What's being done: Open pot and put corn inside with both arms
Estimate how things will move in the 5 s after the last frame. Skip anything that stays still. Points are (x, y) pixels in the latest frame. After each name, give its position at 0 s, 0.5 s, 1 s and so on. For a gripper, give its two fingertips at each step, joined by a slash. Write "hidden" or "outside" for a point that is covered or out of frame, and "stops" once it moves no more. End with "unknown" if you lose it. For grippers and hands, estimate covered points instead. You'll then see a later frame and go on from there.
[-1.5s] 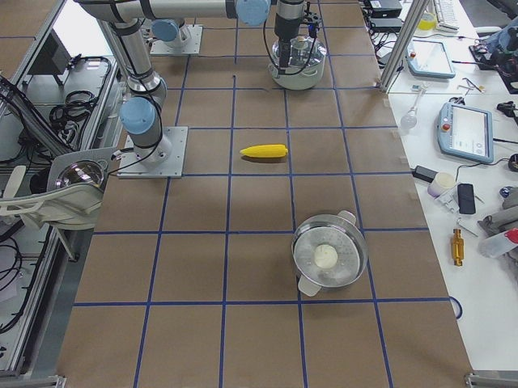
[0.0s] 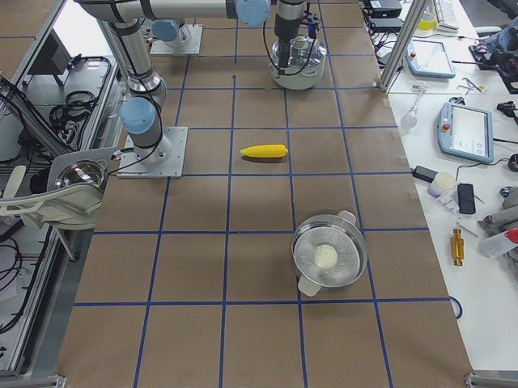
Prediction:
left gripper: (282, 71)/(282, 63) (282, 71)/(282, 63) (282, 71)/(282, 63) (282, 71)/(282, 63) (282, 71)/(282, 63) (283, 73)/(283, 65) (283, 74)/(283, 66) (283, 76)/(283, 68) (281, 105)/(282, 96) (277, 128)/(277, 119) (272, 150)/(272, 141)

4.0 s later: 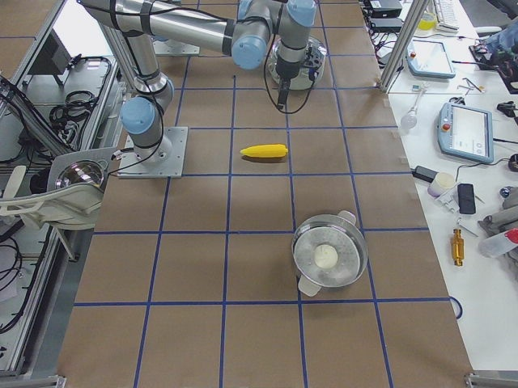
yellow corn cob: (264, 151) (264, 151) (264, 151) (264, 151) (264, 151) (264, 151) (269, 138) (282, 107) (295, 77) (299, 61) (298, 53)
glass pot lid: (299, 49) (299, 49) (299, 49) (299, 49) (299, 42) (302, 24) (303, 14) hidden hidden hidden hidden
left gripper: (281, 108)/(282, 98) (276, 130)/(277, 120) (272, 151)/(272, 142) (274, 155)/(274, 146) (275, 157)/(275, 148) (275, 157)/(275, 148) (280, 143)/(280, 135) (293, 112)/(293, 105) (305, 81)/(305, 74) (308, 65)/(308, 59) (306, 58)/(306, 51)
right gripper: outside outside (307, 41)/(304, 34) (305, 44)/(303, 38) (303, 38)/(302, 32) (305, 19)/(304, 14) (303, 10)/(301, 5) (296, 13)/(294, 8) (288, 17)/(287, 12) (286, 19)/(285, 14) (285, 20)/(284, 16)

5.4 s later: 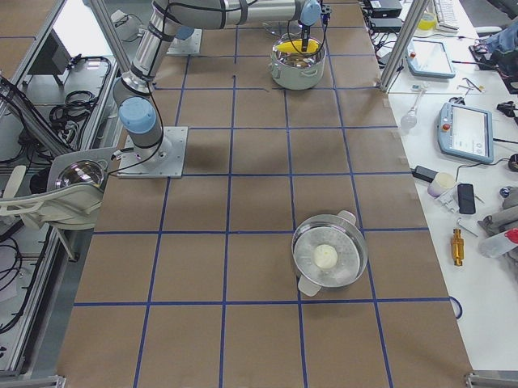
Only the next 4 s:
yellow corn cob: (297, 47) (298, 52) (298, 57) (298, 59) stops
left gripper: (304, 51)/(304, 44) (303, 56)/(304, 50) (303, 59)/(305, 53) (306, 57)/(307, 51) (307, 56)/(307, 49) (298, 61)/(299, 54) (289, 67)/(290, 59) (281, 72)/(282, 64) (280, 71)/(281, 63)

